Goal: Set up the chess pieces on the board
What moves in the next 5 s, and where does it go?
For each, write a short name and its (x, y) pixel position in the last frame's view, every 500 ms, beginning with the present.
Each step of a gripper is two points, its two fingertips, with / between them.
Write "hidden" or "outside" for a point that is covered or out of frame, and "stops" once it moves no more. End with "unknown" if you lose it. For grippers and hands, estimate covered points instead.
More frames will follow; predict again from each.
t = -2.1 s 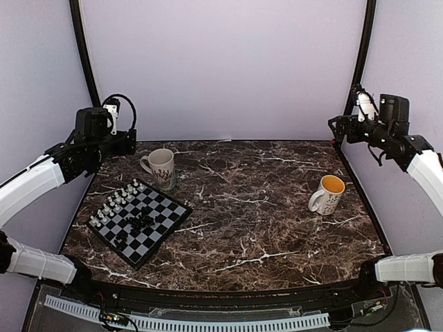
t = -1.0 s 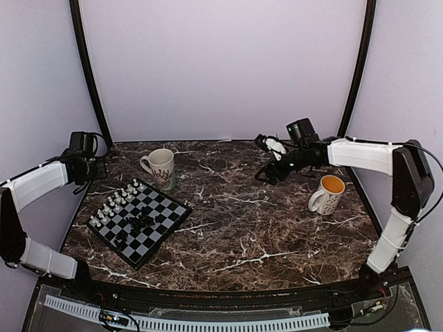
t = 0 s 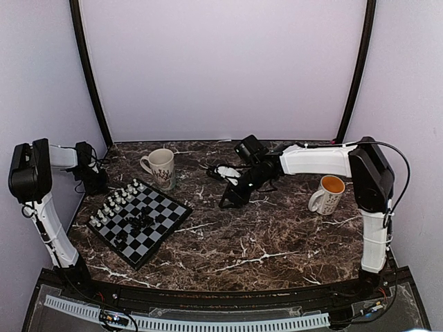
black and grey chessboard: (140, 221) (140, 221) (143, 223) (148, 230) (151, 232) (153, 235) (155, 237) (155, 237) (157, 237) (167, 233) (181, 228)
black chess piece: (147, 211) (147, 211) (149, 213) (154, 221) (157, 225) (160, 228) (162, 230) (162, 230) (164, 230) (175, 228) (191, 225)
black chess pawn: (146, 218) (146, 218) (148, 220) (153, 227) (155, 231) (157, 234) (159, 237) (159, 237) (160, 236) (170, 233) (185, 228)
black chess pawn: (150, 222) (150, 222) (152, 225) (156, 234) (158, 237) (161, 241) (162, 243) (162, 243) (163, 243) (172, 241) (186, 238)
left gripper: (105, 192)/(103, 193) (111, 194)/(108, 195) (118, 195)/(114, 197) (124, 197)/(120, 200) (114, 197)/(110, 199) (103, 198)/(99, 199) (91, 208)/(87, 209) (90, 231)/(86, 232) (101, 231)/(98, 233) (112, 228)/(109, 230) (131, 225)/(127, 227)
right gripper: (224, 207)/(219, 205) (228, 210)/(224, 208) (229, 209)/(224, 206) (229, 208)/(224, 205) (230, 210)/(226, 207) (232, 212)/(227, 210) (232, 214)/(227, 211) (231, 214)/(226, 212) (223, 220)/(219, 218) (224, 221)/(220, 218) (242, 216)/(238, 214)

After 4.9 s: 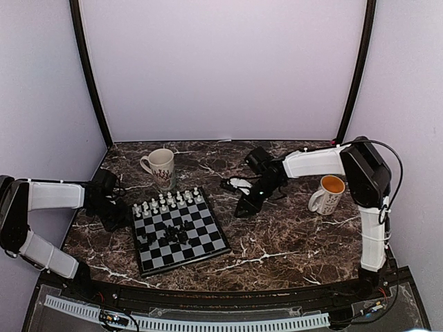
black and grey chessboard: (179, 229) (200, 225) (219, 224) stops
black chess piece: (188, 225) (210, 223) (236, 221) (245, 212) (243, 204) stops
black chess pawn: (182, 228) (205, 225) (225, 224) stops
black chess pawn: (183, 238) (205, 235) (225, 235) stops
left gripper: (127, 225)/(124, 228) (152, 219)/(149, 222) (172, 217)/(170, 219) (167, 208)/(165, 209) (170, 166)/(168, 162) (187, 148)/(186, 144) (190, 155)/(190, 151) (192, 144)/(192, 140) (193, 147)/(193, 143) (194, 148)/(194, 144) (196, 150)/(194, 146)
right gripper: (239, 217)/(235, 215) (262, 210)/(258, 208) (269, 202)/(264, 197) (284, 193)/(276, 186) (290, 190)/(281, 183) (277, 190)/(270, 185) (259, 201)/(253, 197) (255, 207)/(250, 204) (250, 203)/(246, 200) (248, 206)/(245, 203) (247, 208)/(244, 204)

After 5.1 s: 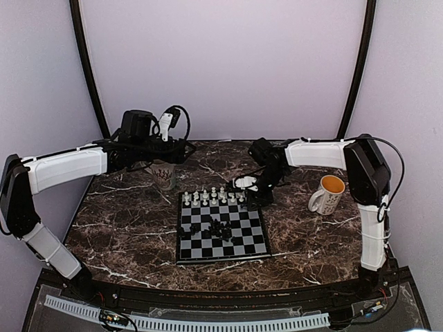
black chess piece: (244, 206) (244, 207) (243, 208) (242, 210) (239, 206) (238, 206) (238, 206) (238, 206) (237, 207) (208, 231) (181, 253)
left gripper: (196, 150)/(195, 146) (196, 150)/(195, 146) (200, 161)/(198, 156) (203, 171)/(201, 166) (224, 196)/(224, 189) (233, 207)/(232, 200) (238, 209)/(237, 203) (239, 208)/(239, 204) (238, 209)/(237, 206) (207, 232)/(208, 230) (179, 255)/(182, 252)
right gripper: (247, 208)/(244, 205) (246, 208)/(244, 205) (245, 210)/(243, 207) (243, 212)/(242, 209) (240, 207)/(239, 205) (240, 207)/(238, 205) (239, 207)/(238, 205) (240, 208)/(239, 205) (244, 212)/(241, 205) (249, 207)/(246, 201) (254, 203)/(251, 197)

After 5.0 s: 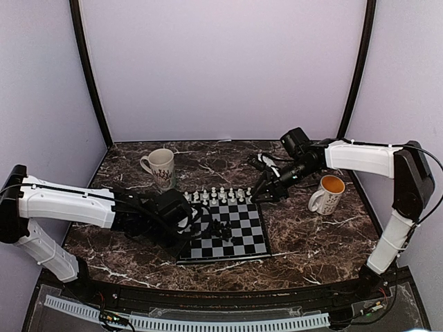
black chess pawn: (228, 224) (228, 224) (228, 224) (228, 224) (228, 224) (228, 224) (228, 224) (228, 224) (228, 222) (231, 212) (238, 231)
left gripper: (179, 255)/(181, 252) (181, 256)/(184, 253) (182, 253)/(187, 249) (183, 235)/(190, 230) (185, 164)/(187, 160) (178, 155)/(178, 151) (177, 150)/(177, 145) (177, 150)/(177, 145) (177, 150)/(177, 145) (178, 150)/(178, 145) (184, 152)/(184, 147)
right gripper: (254, 203)/(251, 197) (254, 203)/(251, 197) (254, 201)/(251, 195) (255, 195)/(251, 190) (252, 185)/(247, 181) (241, 198)/(236, 194) (230, 219)/(226, 216) (230, 221)/(226, 219) (230, 221)/(227, 220) (233, 212)/(230, 210) (240, 231)/(237, 229)

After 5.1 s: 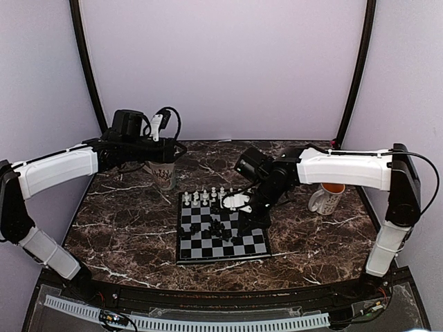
black chess pawn: (239, 234) (240, 248) stops
black chess pawn: (227, 234) (227, 234) (227, 234) (227, 234) (227, 234) (227, 234) (227, 235) (227, 236) (226, 238) (230, 217) (240, 205)
left gripper: (186, 152)/(186, 147) (179, 167)/(180, 163) (184, 170)/(184, 165) (184, 171)/(185, 167) (184, 171)/(184, 167) (183, 171)/(184, 167) (183, 172)/(183, 167) (183, 172)/(183, 167) (183, 172)/(183, 167) (186, 172)/(186, 167) (211, 186)/(212, 181)
right gripper: (241, 234)/(238, 233) (241, 248)/(239, 246) (240, 249)/(237, 247) (240, 248)/(235, 246) (235, 242)/(231, 240) (231, 237)/(226, 235) (229, 236)/(224, 233) (228, 239)/(224, 237) (228, 239)/(224, 237) (232, 218)/(229, 216) (242, 206)/(240, 203)

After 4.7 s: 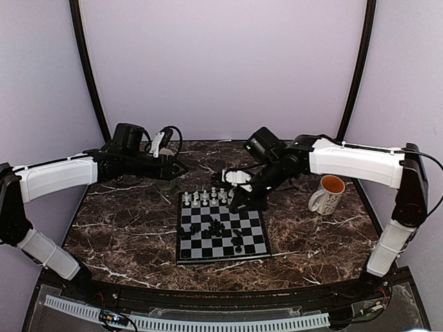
black chess pawn: (232, 210) (244, 202) (247, 201) (247, 201) (248, 199) (255, 228) (258, 243) (259, 247) stops
left gripper: (187, 172)/(187, 167) (223, 193)/(224, 187) (238, 200)/(238, 194) (247, 203)/(247, 197) (248, 201)/(248, 197) (255, 229)/(257, 226) (257, 245)/(259, 242) (257, 248)/(260, 245) stops
right gripper: (233, 210)/(230, 208) (246, 203)/(244, 201) (248, 202)/(247, 200) (248, 203)/(247, 200) (258, 203)/(255, 197) (280, 191)/(276, 186) (290, 186)/(284, 181) stops

